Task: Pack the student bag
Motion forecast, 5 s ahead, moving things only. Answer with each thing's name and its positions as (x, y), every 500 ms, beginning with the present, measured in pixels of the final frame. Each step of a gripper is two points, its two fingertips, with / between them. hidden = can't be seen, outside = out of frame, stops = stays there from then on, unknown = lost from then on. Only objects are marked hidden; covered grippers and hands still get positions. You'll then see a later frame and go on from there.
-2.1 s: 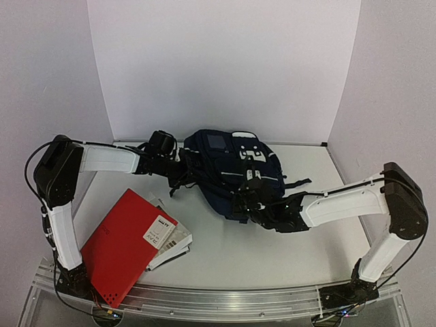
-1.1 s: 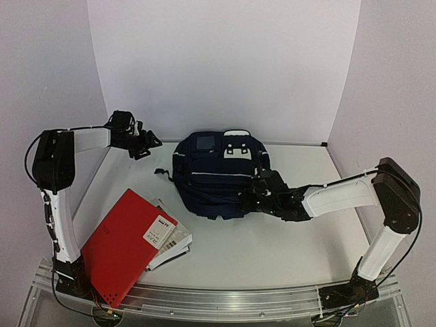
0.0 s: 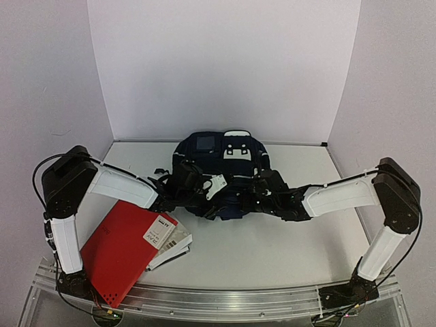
navy blue backpack: (221, 174) (218, 175) (215, 176) (211, 176) (204, 177) (202, 176) (198, 174) (192, 173) (186, 173) (183, 172) (182, 172)
left gripper: (225, 207)/(213, 219) (215, 202)/(206, 212) (206, 196)/(200, 204) (196, 190)/(192, 195) (189, 181)/(186, 186) (187, 177)/(183, 181) (180, 172)/(177, 176) (172, 167)/(170, 172) (164, 163)/(163, 167) stops
right gripper: (239, 196)/(239, 200) (238, 192)/(238, 197) (237, 189)/(238, 193) (235, 185)/(235, 189) (230, 181)/(230, 185) (228, 183)/(229, 187) (224, 180)/(225, 184) (223, 183)/(224, 187) (222, 185)/(222, 190) (213, 184)/(214, 189) (205, 182)/(206, 187)

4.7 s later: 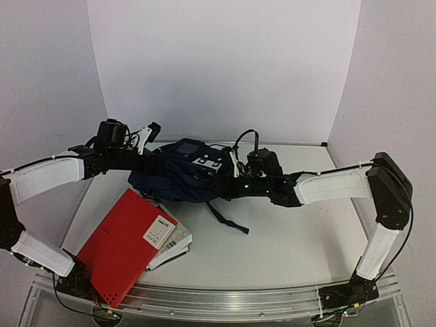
left gripper: (162, 162)/(161, 166) (162, 162)/(161, 166) (161, 162)/(160, 166) (161, 163)/(159, 166) (160, 162)/(159, 166) (160, 162)/(158, 165) (160, 162)/(158, 165) (160, 162)/(159, 166) (160, 160)/(159, 163) (162, 153)/(160, 156) (163, 146)/(161, 150)
right gripper: (208, 183)/(208, 188) (203, 180)/(203, 185) (197, 179)/(198, 184) (192, 182)/(193, 187) (190, 182)/(191, 187) (188, 181)/(189, 186) (191, 180)/(192, 185) (205, 179)/(206, 183) (216, 178)/(216, 182) (221, 182)/(222, 185) (226, 185)/(227, 188)

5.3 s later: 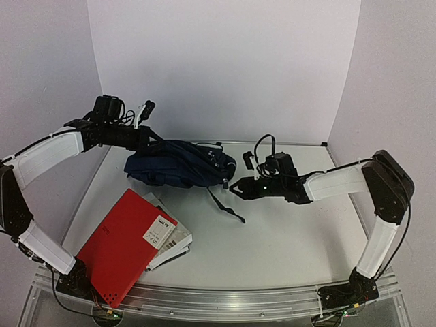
navy blue backpack: (181, 164) (181, 164) (181, 164) (182, 165) (189, 168) (194, 170) (196, 170) (201, 171) (212, 172) (222, 175) (225, 176)
left gripper: (163, 142)/(162, 145) (164, 142)/(162, 145) (164, 142)/(163, 145) (167, 142)/(166, 145) (180, 146)/(178, 150) (188, 149)/(187, 152) (190, 149)/(188, 153) (193, 154)/(192, 157) (207, 163)/(205, 166) (206, 169)/(204, 175) (201, 171)/(195, 182)
right gripper: (229, 187)/(230, 190) (225, 185)/(226, 188) (221, 184)/(223, 187) (223, 184)/(224, 187) (224, 190)/(225, 194) (221, 197)/(222, 201) (219, 196)/(220, 200) (219, 191)/(220, 195) (226, 191)/(228, 196) (240, 193)/(242, 197) (250, 193)/(251, 196)

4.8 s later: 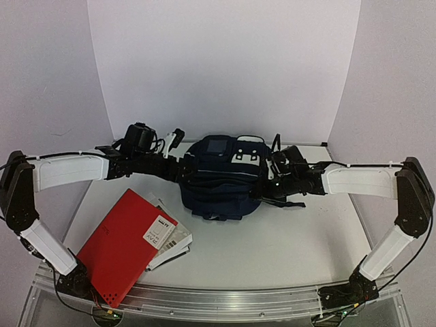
left gripper: (195, 170)/(191, 179) (208, 173)/(200, 186) (216, 181)/(212, 187) (218, 180)/(215, 185) (214, 173)/(211, 180) (210, 168)/(207, 177) (212, 191)/(205, 201) (212, 209)/(205, 220) (213, 209)/(206, 220) (213, 209)/(208, 216) (210, 207)/(206, 212)
right gripper: (250, 192)/(251, 196) (250, 193)/(251, 197) (249, 196)/(250, 199) (238, 195)/(239, 199) (227, 190)/(228, 197) (218, 185)/(220, 194) (230, 186)/(231, 195) (235, 185)/(236, 195) (242, 189)/(244, 198) (253, 193)/(256, 200) (256, 196)/(258, 202)

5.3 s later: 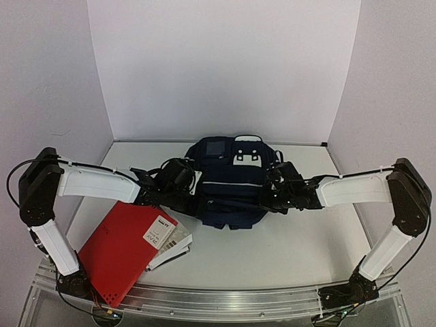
navy blue backpack: (231, 182) (232, 184) (233, 185) (234, 185) (234, 184) (235, 184) (230, 183) (222, 181) (218, 180) (214, 176) (209, 167)
left gripper: (206, 205)/(204, 209) (180, 185)/(177, 189) (184, 183)/(179, 190) (203, 191)/(195, 203) (215, 196)/(206, 208) (224, 194)/(215, 205) (223, 187)/(217, 196) (226, 178)/(222, 185) (227, 170)/(224, 175) (223, 158)/(221, 162) (200, 133)/(199, 137)
right gripper: (258, 198)/(260, 202) (269, 190)/(270, 194) (272, 184)/(274, 188) (270, 181)/(271, 185) (269, 179)/(270, 183) (270, 176)/(272, 180) (266, 171)/(267, 175) (261, 166)/(264, 174) (254, 180)/(258, 188) (249, 198)/(252, 203) (258, 194)/(260, 197)

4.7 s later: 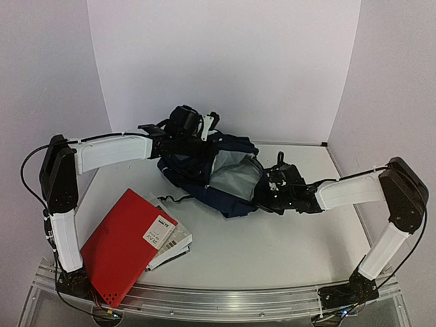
navy blue backpack: (212, 173) (207, 163) (204, 153) (194, 166) (192, 170) (191, 171) (191, 171) (191, 171) (188, 170) stops
red folder with white label: (126, 247) (126, 247) (126, 247) (126, 247) (126, 247) (126, 247) (128, 246) (130, 245) (168, 200) (222, 179) (244, 175)
left gripper: (218, 149)/(216, 153) (189, 123)/(187, 127) (171, 111)/(170, 114) (182, 125)/(180, 128) (186, 133)/(185, 137) (189, 140)/(188, 143) (189, 140)/(187, 143) (188, 140)/(187, 143) (180, 135)/(178, 138) (174, 131)/(173, 134) (186, 134)/(185, 137)
right gripper: (253, 200)/(255, 203) (262, 190)/(264, 193) (265, 178)/(266, 182) (252, 165)/(265, 175) (206, 188)/(215, 196) (165, 211)/(169, 216) (161, 219)/(165, 224) (157, 227)/(161, 231) (207, 192)/(211, 197) (252, 175)/(255, 179) (267, 172)/(270, 176)

